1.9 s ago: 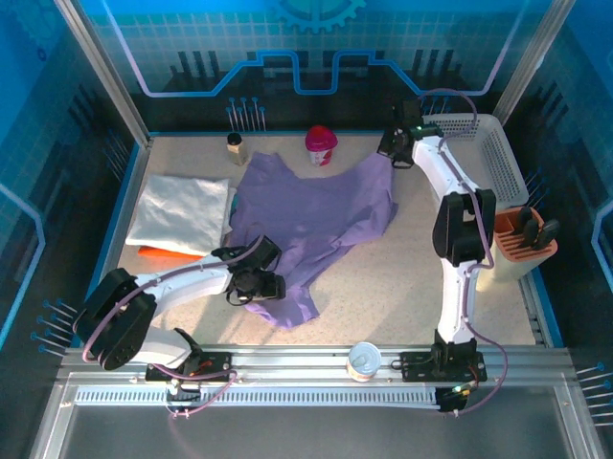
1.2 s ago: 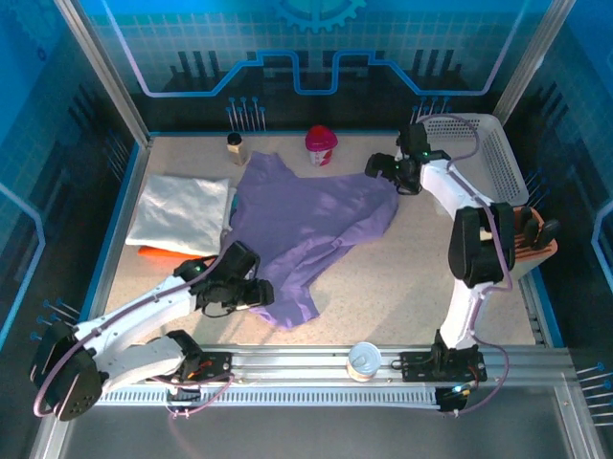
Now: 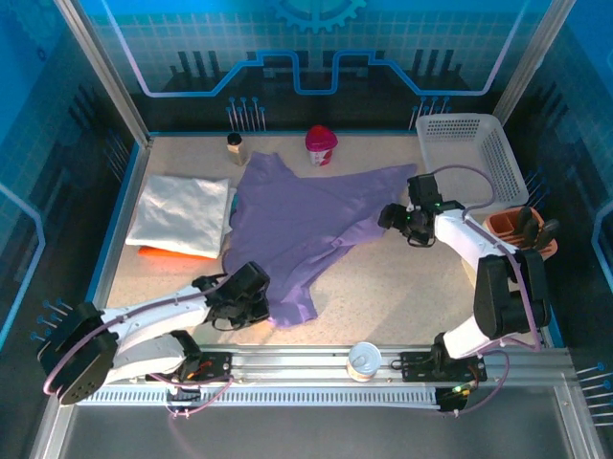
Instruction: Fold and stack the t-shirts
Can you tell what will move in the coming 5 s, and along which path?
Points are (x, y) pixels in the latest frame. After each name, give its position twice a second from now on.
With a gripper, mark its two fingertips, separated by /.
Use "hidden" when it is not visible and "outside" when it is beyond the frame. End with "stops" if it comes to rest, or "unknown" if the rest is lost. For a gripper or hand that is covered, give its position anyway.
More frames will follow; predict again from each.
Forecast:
robot's left gripper: (262, 316)/(264, 315) (244, 309)/(245, 309) (239, 316)/(239, 316) (242, 315)/(243, 315) (246, 313)/(246, 313) (250, 314)/(250, 314) (249, 315)/(250, 315) (250, 314)/(250, 314) (250, 314)/(251, 314) (250, 314)/(251, 314) (245, 316)/(245, 316)
robot's right gripper: (385, 222)/(410, 233) (396, 228)/(409, 233) (378, 227)/(387, 231) (361, 195)/(361, 195) (350, 186)/(371, 195) (397, 209)/(411, 218) (394, 206)/(408, 213) (390, 204)/(407, 208) (387, 210)/(399, 213) (393, 213)/(393, 213) (418, 226)/(418, 226)

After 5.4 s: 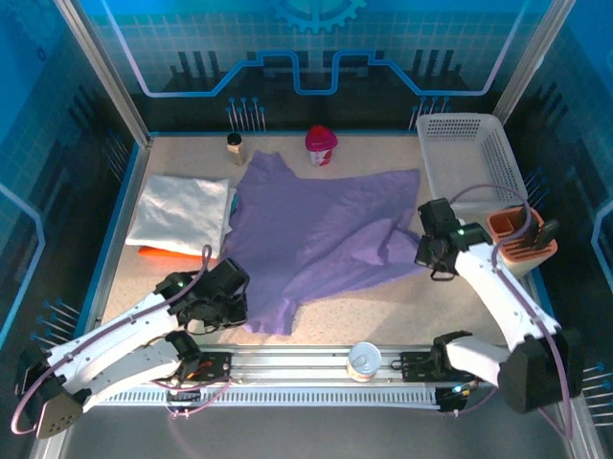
purple t-shirt: (315, 238) (320, 244) (325, 248) (325, 248) (325, 248) (325, 248) (325, 248) (325, 248) (324, 247) (325, 237) (329, 213)
robot's left gripper: (240, 319)/(241, 319) (235, 324)/(236, 324) (219, 334)/(238, 328) (227, 338)/(242, 331) (236, 331)/(245, 327) (236, 333)/(242, 331) (238, 332)/(240, 331) (239, 329)/(241, 328) (240, 327)/(242, 326) (246, 291)/(246, 291) (238, 203)/(239, 203)
robot's right gripper: (436, 260)/(436, 260) (450, 279)/(450, 279) (426, 274)/(461, 290) (420, 272)/(453, 286) (427, 284)/(453, 299) (424, 297)/(442, 309) (427, 298)/(434, 303) (421, 295)/(443, 311) (424, 294)/(431, 299) (425, 273)/(425, 273) (439, 194)/(439, 194)

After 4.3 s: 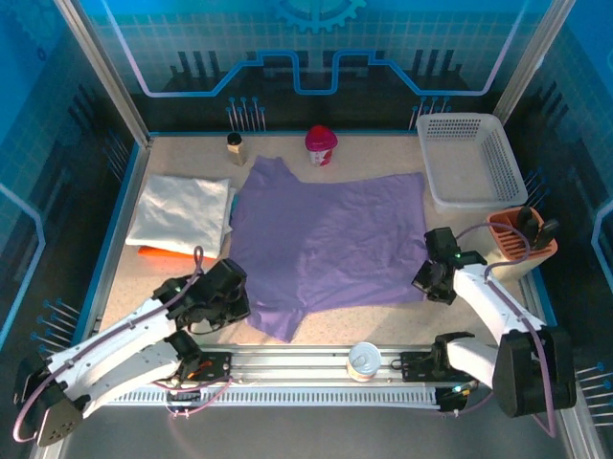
purple t-shirt: (324, 245) (328, 221) (332, 197) (313, 224) (307, 248) (315, 259) (327, 252) (328, 251) (327, 255) (327, 260) (328, 264)
robot's left gripper: (244, 312)/(245, 311) (245, 240)/(245, 240) (213, 148)/(214, 148) (141, 152)/(142, 152) (199, 143)/(200, 143) (234, 170)/(234, 170) (251, 162)/(252, 162) (256, 151)/(257, 151) (247, 180)/(248, 180) (247, 206)/(247, 205) (247, 219)/(247, 219)
robot's right gripper: (428, 289)/(428, 289) (430, 223)/(430, 223) (458, 150)/(458, 150) (494, 161)/(494, 161) (453, 175)/(453, 175) (409, 205)/(409, 205) (414, 185)/(414, 185) (412, 186)/(412, 186) (411, 196)/(411, 196) (411, 209)/(411, 209) (413, 218)/(413, 218)

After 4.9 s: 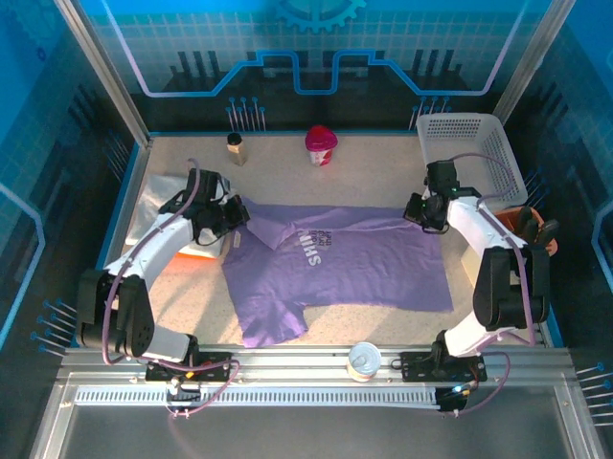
robot's left gripper: (246, 218)/(247, 218) (238, 238)/(247, 233) (240, 246)/(251, 241) (271, 263)/(283, 262) (278, 252)/(284, 253) (277, 252)/(278, 253) (286, 254)/(286, 254) (279, 251)/(288, 252) (262, 240)/(273, 240) (258, 243)/(271, 243) (255, 245)/(268, 244)
robot's right gripper: (413, 217)/(413, 217) (404, 226)/(422, 234) (414, 237)/(432, 245) (406, 239)/(424, 249) (411, 237)/(428, 248) (418, 238)/(433, 249) (425, 237)/(435, 244) (417, 220)/(432, 228) (411, 222)/(430, 226) (428, 225)/(446, 229) (415, 215)/(434, 220)

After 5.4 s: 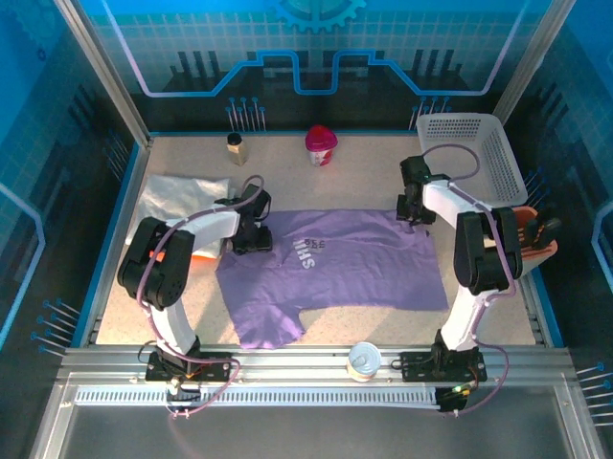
purple t-shirt: (323, 268) (323, 268) (323, 268) (323, 268) (323, 269) (323, 269) (323, 269) (323, 268) (329, 262) (337, 255) (340, 254)
robot's left gripper: (251, 249)/(264, 249) (250, 251)/(264, 250) (250, 251)/(263, 250) (250, 251)/(263, 250) (251, 253)/(265, 251) (251, 252)/(265, 251) (251, 254)/(265, 253) (261, 241)/(275, 239) (275, 228)/(289, 226) (289, 206)/(302, 204) (274, 218)/(289, 218)
robot's right gripper: (406, 216)/(421, 218) (414, 216)/(424, 218) (427, 217)/(428, 217) (417, 217)/(438, 224) (394, 208)/(416, 213) (386, 218)/(406, 222) (397, 209)/(420, 214) (388, 226)/(407, 229) (387, 218)/(402, 221) (402, 211)/(417, 216) (398, 213)/(422, 222)

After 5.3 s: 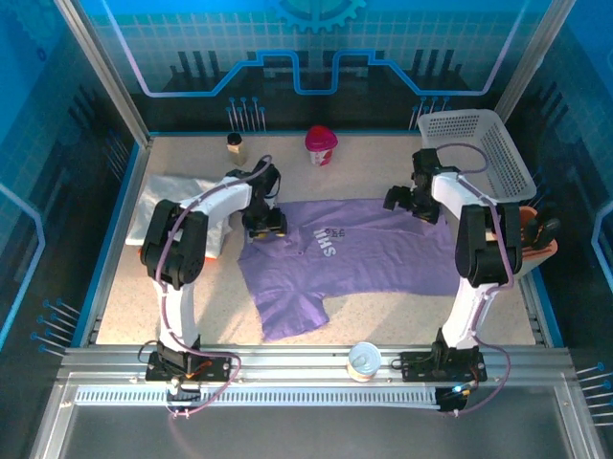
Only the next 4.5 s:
robot's left gripper: (265, 236)/(280, 235) (264, 222)/(278, 219) (252, 216)/(267, 213) (252, 229)/(265, 225) (260, 223)/(263, 222) (257, 227)/(257, 226) (257, 240)/(258, 239) (248, 254)/(252, 252) (241, 244)/(256, 239) (262, 229)/(275, 223)
robot's right gripper: (390, 209)/(420, 219) (389, 216)/(419, 226) (388, 218)/(417, 227) (387, 220)/(413, 229) (387, 221)/(413, 230) (397, 226)/(422, 236) (399, 229)/(424, 239) (403, 229)/(428, 238) (398, 224)/(423, 232) (390, 235)/(415, 243)

